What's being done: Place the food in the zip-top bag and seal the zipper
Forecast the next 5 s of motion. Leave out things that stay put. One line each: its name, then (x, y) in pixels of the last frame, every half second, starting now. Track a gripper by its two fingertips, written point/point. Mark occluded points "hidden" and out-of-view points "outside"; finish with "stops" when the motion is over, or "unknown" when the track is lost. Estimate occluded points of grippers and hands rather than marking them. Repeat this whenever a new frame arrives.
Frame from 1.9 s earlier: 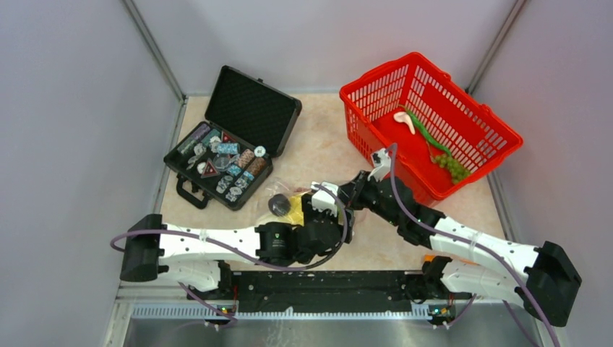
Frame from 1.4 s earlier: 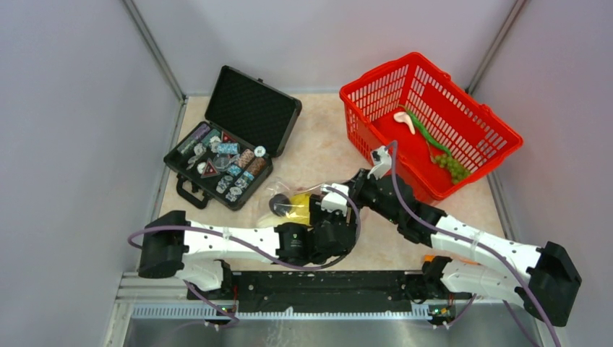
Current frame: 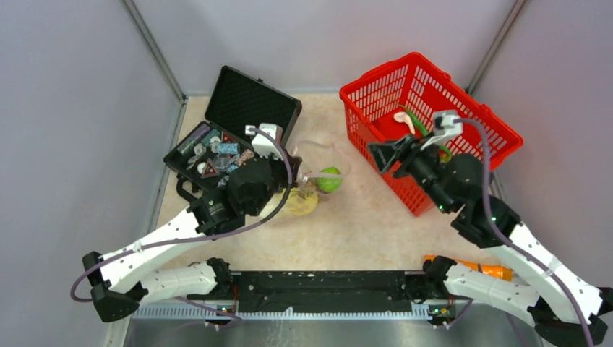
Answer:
red chili pepper: hidden hidden hidden hidden hidden hidden hidden (394, 96) (359, 125) (327, 160) (325, 179)
round green fruit: (329, 179) (332, 185) (334, 189) (334, 190) (332, 190) (331, 191) (329, 192) (327, 193) (324, 195) (324, 196) (323, 200)
robot's left gripper: (300, 159)/(300, 159) (314, 163)/(314, 163) (313, 164)/(313, 164) (312, 163)/(312, 163) (310, 162)/(310, 162) (307, 164)/(307, 164) (306, 165)/(306, 165) (303, 166)/(303, 166) (300, 168)/(300, 168) stops
robot's right gripper: (369, 142)/(384, 140) (422, 111)/(442, 114) (408, 121)/(426, 122) (378, 130)/(396, 132) (364, 139)/(381, 138) (364, 140)/(379, 140) (372, 144)/(380, 144) (388, 106)/(397, 105) (348, 143)/(352, 136) (332, 178)/(335, 169) (333, 210)/(335, 202)

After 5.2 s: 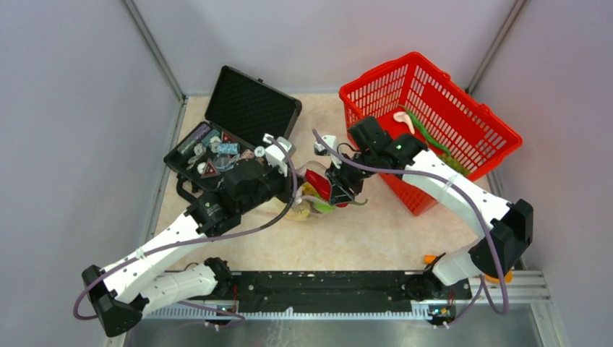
red chili pepper: (325, 188) (322, 198) (316, 197) (307, 190) (303, 191) (302, 191) (299, 191) (293, 188) (288, 186) stops
robot's left gripper: (305, 179)/(305, 179) (307, 184)/(307, 184) (308, 186)/(308, 186) (302, 186)/(302, 186) (293, 178)/(293, 178) (295, 177)/(295, 177) (296, 178)/(296, 178) (299, 181)/(299, 181) (295, 175)/(295, 175) stops
robot's right gripper: (330, 201)/(333, 193) (328, 208)/(331, 200) (321, 207)/(324, 199) (306, 193)/(316, 181) (324, 191)/(332, 179) (318, 198)/(322, 193) (317, 198)/(317, 198) (304, 189)/(304, 189) (317, 176)/(325, 167) (370, 140)/(387, 135) (412, 134)/(432, 137)

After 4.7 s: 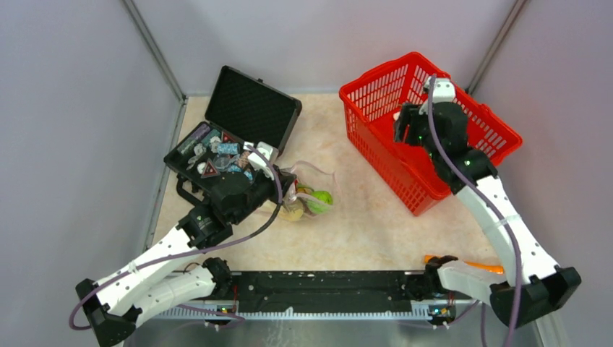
green grape bunch: hidden (451, 168) (451, 168) (448, 167) (435, 167) (423, 162) (420, 161) (419, 161) (417, 154) (397, 129) (334, 168)
robot's right gripper: (396, 123)/(417, 123) (422, 147)/(441, 150) (431, 154)/(454, 154) (431, 161)/(452, 161) (429, 159)/(432, 159) (417, 154)/(421, 155) (401, 161)/(423, 164) (402, 168)/(416, 168) (413, 150)/(414, 150) (416, 107)/(417, 107) (323, 160)/(323, 159)

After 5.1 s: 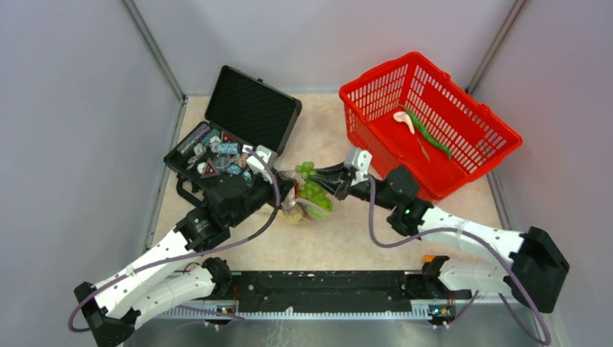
clear zip-top bag: (303, 196) (303, 195) (303, 196) (304, 196) (302, 193) (298, 188) (297, 187) (296, 186) (297, 186) (298, 186) (302, 179)
red chili pepper: (285, 191) (285, 191) (284, 191) (283, 191) (279, 192) (278, 190) (275, 193) (273, 194) (273, 194) (273, 194) (279, 188)
green grape bunch: (312, 185) (312, 192) (312, 192) (311, 193) (308, 184) (309, 178) (309, 178) (308, 177) (309, 176) (310, 177) (312, 167)
round green fruit: (319, 207) (319, 207) (320, 206) (322, 204) (322, 199) (323, 197) (324, 196) (324, 194) (324, 194) (324, 195) (327, 183)
yellow toy food: (290, 212) (290, 211) (289, 209) (288, 208) (292, 205) (295, 203) (297, 202) (298, 202) stops
robot's left gripper: (295, 180)/(295, 180) (293, 178)/(293, 178) (299, 181)/(299, 181) (301, 182)/(301, 182) (279, 177)/(300, 195) (291, 192)/(309, 211) (301, 191)/(315, 208) (297, 189)/(303, 194) (297, 190)/(303, 194) (298, 190)/(304, 195) (285, 185)/(305, 200)
robot's right gripper: (309, 171)/(309, 170) (311, 185)/(311, 183) (302, 183)/(303, 182) (298, 188)/(299, 185) (296, 182)/(299, 174) (300, 170)/(306, 163) (299, 171)/(304, 165) (307, 175)/(314, 169) (328, 163)/(341, 161) (336, 182)/(341, 181) (339, 174)/(339, 174)

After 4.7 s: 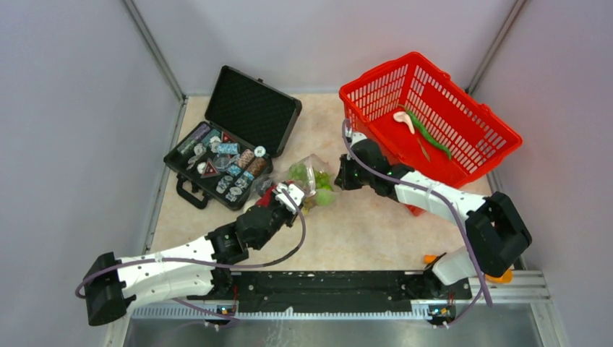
clear zip-top bag: (298, 186) (306, 174) (347, 165) (352, 183) (321, 202) (327, 203) (335, 204) (340, 204) (340, 201) (337, 199) (328, 192)
red chili pepper: (273, 194) (283, 182) (344, 175) (332, 184) (317, 221) (324, 221) (333, 219) (339, 217) (341, 214) (341, 211) (333, 207)
green grape bunch: (310, 177) (313, 157) (344, 168) (344, 191) (308, 197) (315, 203) (323, 208) (329, 212) (330, 211) (330, 209) (321, 205)
round green fruit: (324, 195) (329, 174) (350, 153) (349, 165) (324, 184) (325, 187) (328, 189) (329, 189) (326, 187) (322, 185) (311, 182)
yellow toy food: (298, 201) (302, 196) hidden (344, 188) (332, 202) (335, 199) (339, 195) (342, 192) (342, 190) (340, 188) (330, 183)
dark purple round fruit: (265, 187) (277, 179) hidden (347, 207) hidden hidden hidden hidden hidden hidden hidden
robot's left gripper: (297, 190)/(304, 196) (270, 174)/(295, 196) (252, 152)/(282, 173) (265, 155)/(290, 184) (294, 184)/(310, 216) (257, 165)/(280, 201) (295, 182)/(308, 219) (307, 183)/(321, 214) (319, 188)/(325, 203) (320, 191)/(320, 191) (299, 183)/(299, 183)
robot's right gripper: (336, 181)/(336, 181) (344, 158)/(344, 158) (341, 127)/(341, 127) (336, 144)/(336, 144) (330, 169)/(330, 169) (323, 161)/(323, 161) (327, 172)/(327, 172) (324, 170)/(324, 170) (320, 168)/(320, 167) (315, 170)/(315, 169) (351, 143)/(355, 125)

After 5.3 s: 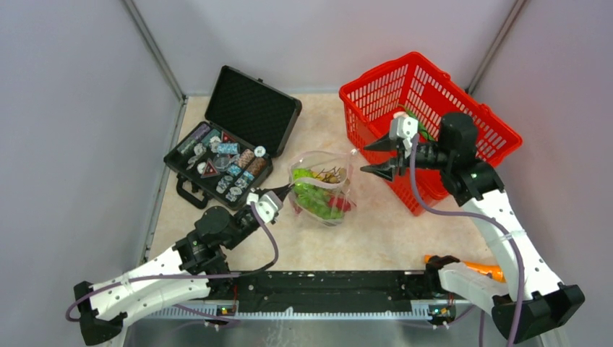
robot's left gripper: (295, 184)/(295, 184) (298, 189)/(298, 189) (299, 192)/(299, 192) (300, 192)/(300, 192) (299, 190)/(299, 190) (297, 189)/(297, 189) (296, 189)/(296, 189) (295, 189)/(295, 189) (293, 187)/(293, 187) (292, 187)/(292, 187) (272, 178)/(272, 178)
robot's right gripper: (361, 166)/(363, 148) (362, 172)/(363, 156) (357, 168)/(356, 152) (355, 166)/(354, 155) (353, 164)/(351, 154) (351, 171)/(349, 161) (349, 165)/(348, 159) (346, 165)/(345, 160) (345, 166)/(344, 158) (344, 162)/(344, 162) (354, 156)/(354, 156)

